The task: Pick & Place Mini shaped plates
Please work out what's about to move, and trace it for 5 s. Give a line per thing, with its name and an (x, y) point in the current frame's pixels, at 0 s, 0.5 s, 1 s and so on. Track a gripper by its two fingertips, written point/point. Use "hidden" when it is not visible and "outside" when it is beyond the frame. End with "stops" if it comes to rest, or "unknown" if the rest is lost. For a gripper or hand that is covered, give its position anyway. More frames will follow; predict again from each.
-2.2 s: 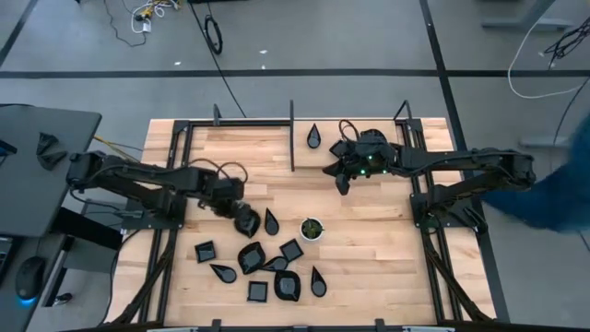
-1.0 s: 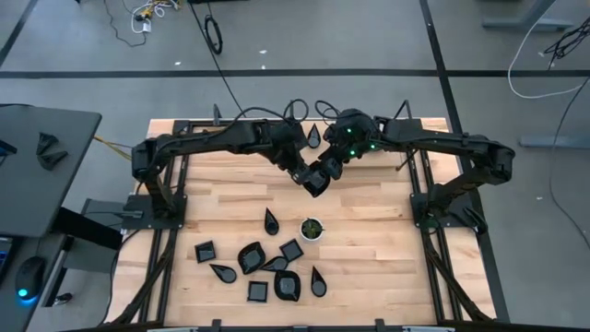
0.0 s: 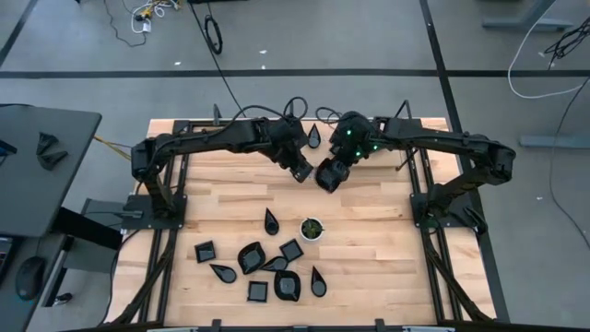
black leaf-shaped plate: (328, 176) (345, 165) (361, 153) (377, 142) stops
robot's right gripper: (331, 164)/(331, 163) (362, 132)/(362, 132) (370, 132)/(370, 131) (368, 130)/(366, 125) (361, 143)/(364, 139) (363, 140)/(367, 138) (363, 140)/(369, 137) (368, 140)/(369, 140) (375, 139)/(375, 139) (375, 144)/(378, 141) (376, 140)/(382, 136)

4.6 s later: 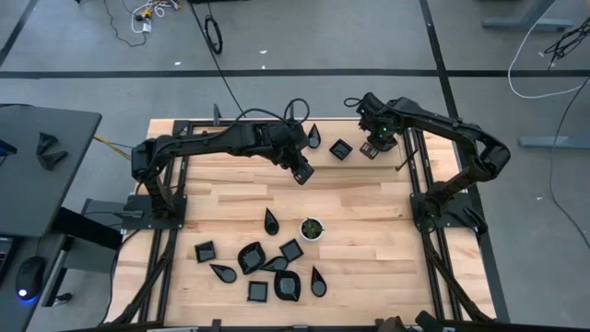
robot's left gripper: (307, 165)/(310, 169) (307, 167)/(310, 171) (307, 170)/(310, 174) (307, 170)/(310, 174) (288, 178)/(291, 182) (258, 195)/(260, 199) (258, 223)/(262, 224) (259, 221)/(266, 221) (267, 218)/(271, 219) (274, 215)/(275, 215) (270, 217)/(276, 217)
robot's right gripper: (375, 144)/(379, 140) (378, 139)/(384, 135) (374, 141)/(374, 141) (365, 141)/(366, 141) (361, 138)/(361, 138) (345, 150)/(346, 150) stops

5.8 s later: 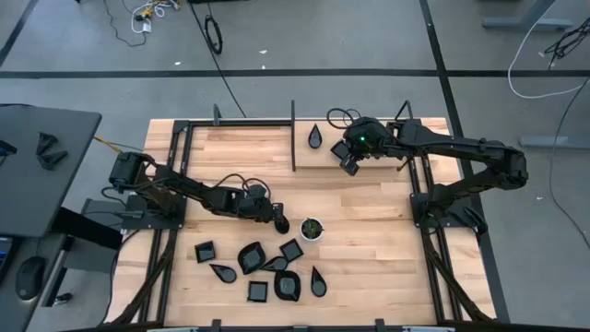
black teardrop plate: (281, 222) (293, 201) (309, 161) (321, 129) (318, 132) (316, 136) stops
robot's left gripper: (277, 214)/(277, 214) (292, 192)/(292, 192) (327, 134)/(327, 134) (324, 118)/(324, 119) (322, 122)/(322, 123) (317, 126)/(318, 127) (317, 125)/(317, 125) (318, 126)/(318, 127) (317, 126)/(319, 128) (317, 124)/(320, 127) (304, 131)/(306, 133)
robot's right gripper: (346, 147)/(346, 147) (362, 137)/(362, 136) (387, 133)/(387, 133) stops

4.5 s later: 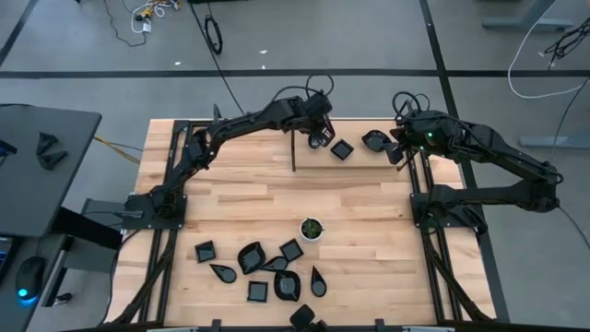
robot's left gripper: (317, 124)/(320, 127) (304, 131)/(306, 133) (274, 181)/(275, 184) (276, 224)/(279, 227) (270, 247)/(279, 252) (280, 245)/(287, 248) (284, 241)/(290, 247) (282, 241)/(286, 248) (288, 242)/(291, 248) (288, 248)/(288, 249) (277, 242)/(277, 242)
robot's right gripper: (390, 132)/(390, 132) (388, 133)/(388, 133) (386, 135)/(386, 135) (382, 144)/(382, 144) (356, 176)/(357, 175) (351, 193)/(351, 193) (353, 202)/(353, 201) (348, 187)/(349, 186) (346, 180)/(346, 180) stops

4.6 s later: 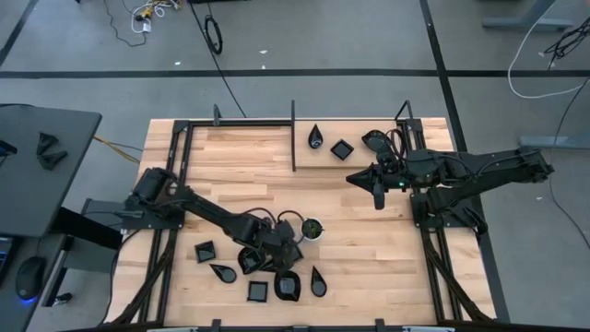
black square plate: (291, 254) (291, 234) (305, 198) (308, 190) (308, 191) (307, 191) (319, 176) (333, 158) (348, 140) (345, 143) (343, 146)
robot's left gripper: (286, 249)/(286, 249) (280, 236)/(280, 236) (301, 192)/(301, 193) (301, 189)/(301, 189) (300, 189)/(301, 189) (300, 189)/(301, 189) (300, 189)/(301, 190) (298, 186)/(304, 192) (296, 180)/(303, 186) (295, 171)/(302, 176) (294, 166)/(302, 170)
robot's right gripper: (346, 180)/(346, 180) (344, 178)/(344, 178) (321, 193)/(324, 186) (312, 191)/(314, 184) (311, 188)/(314, 180) (310, 190)/(312, 184) (310, 186)/(310, 186) (339, 163)/(339, 163) (352, 134)/(352, 134) (349, 140)/(349, 140) (347, 141)/(347, 141)

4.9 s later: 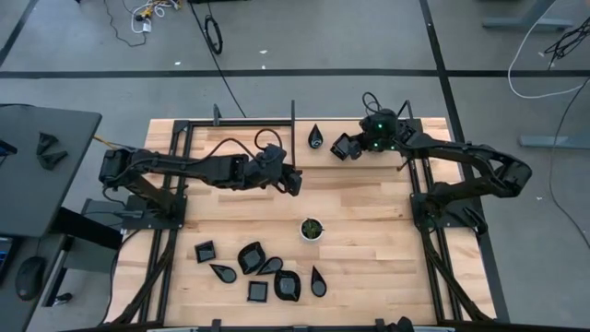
black leaf-shaped plate: (251, 257) (251, 257) (251, 257) (251, 257) (251, 257) (251, 257) (253, 257) (259, 254) (264, 251) (280, 240) (292, 231)
robot's left gripper: (294, 167)/(302, 172) (294, 165)/(301, 169) (294, 165)/(301, 169) (273, 188)/(281, 193) (238, 237)/(246, 242) (234, 256)/(242, 260) (243, 251)/(248, 254) (245, 253)/(247, 253) (249, 248)/(249, 249) (279, 227)/(279, 227) (286, 220)/(286, 220)
robot's right gripper: (348, 139)/(348, 139) (345, 142)/(346, 141) (344, 137)/(348, 134) (336, 143)/(338, 140) (325, 178)/(326, 175) (322, 195)/(323, 193) (322, 195)/(322, 193) (322, 195)/(322, 193) (319, 183)/(319, 181) (326, 184)/(327, 180) (292, 221)/(294, 212)

